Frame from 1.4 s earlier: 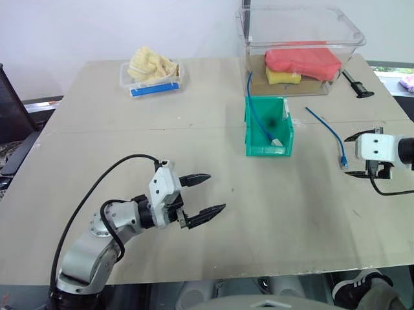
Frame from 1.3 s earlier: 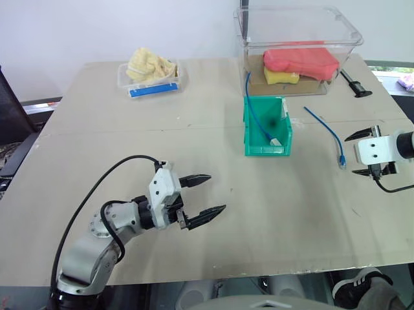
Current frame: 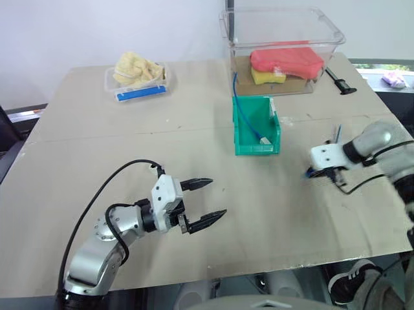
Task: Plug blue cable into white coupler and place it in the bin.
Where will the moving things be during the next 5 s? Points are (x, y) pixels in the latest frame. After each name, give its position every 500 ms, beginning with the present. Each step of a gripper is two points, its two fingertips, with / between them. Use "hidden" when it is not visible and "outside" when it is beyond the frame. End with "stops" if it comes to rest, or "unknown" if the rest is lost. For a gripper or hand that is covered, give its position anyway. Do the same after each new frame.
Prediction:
blue network cable: (329, 155) (291, 174) (268, 181) (265, 183) (273, 159) (283, 124) (282, 126) (282, 128) (283, 129) (287, 129) (292, 130)
left gripper: (213, 180)/(227, 211) (213, 177)/(225, 205) (217, 173)/(226, 200) (226, 181)/(229, 197) (235, 168)/(236, 173) (239, 138)/(240, 145) (238, 139)/(240, 146) (238, 141)/(240, 147) (237, 140)/(242, 152) (207, 140)/(216, 157) (148, 144)/(161, 160)
right gripper: (309, 170)/(308, 176) (279, 178)/(275, 192) (275, 175)/(266, 201) (292, 183)/(274, 207) (278, 168)/(259, 180) (259, 143)/(245, 144) (251, 142)/(242, 143) (243, 140)/(238, 142) (244, 141)/(240, 144) (248, 142)/(244, 145) (255, 140)/(251, 143)

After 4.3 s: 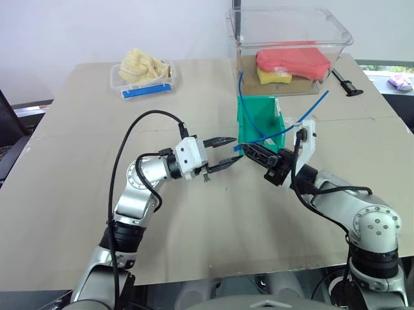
blue network cable: (285, 129) (291, 130) (295, 130) (298, 131) (279, 123) (252, 114) (243, 120) (242, 121) (221, 121) (213, 131) (210, 101)
white coupler: hidden (157, 167) (157, 167) (156, 167) (194, 172) (237, 176) (237, 177) (237, 177) (235, 176) (237, 178) (246, 145)
left gripper: (237, 139)/(243, 156) (162, 141)/(175, 158) (151, 152)/(162, 165) (157, 165)/(162, 172) (195, 170)/(199, 177) (238, 175)/(241, 182) (238, 175)/(241, 183) (238, 175)/(241, 183) (237, 175)/(239, 183) (238, 177)/(241, 184) (249, 146)/(252, 151)
right gripper: (245, 143)/(241, 146) (253, 141)/(249, 143) (256, 141)/(252, 144) (258, 142)/(254, 145) (251, 151)/(249, 155) (241, 163)/(241, 169) (239, 165)/(239, 171) (240, 166)/(240, 172) (235, 165)/(235, 170) (236, 169)/(237, 174) (276, 153)/(263, 166)

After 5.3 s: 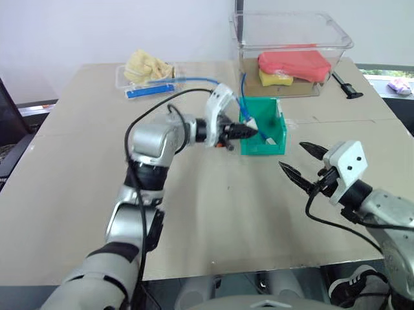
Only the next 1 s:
blue network cable: (208, 83) (234, 102) (243, 104)
white coupler: (252, 125) (265, 131) (268, 131)
left gripper: (255, 127)/(258, 132) (268, 112)/(271, 117) (218, 131)/(232, 143)
right gripper: (299, 143)/(279, 161) (314, 146)/(289, 160) (321, 150)/(295, 170)

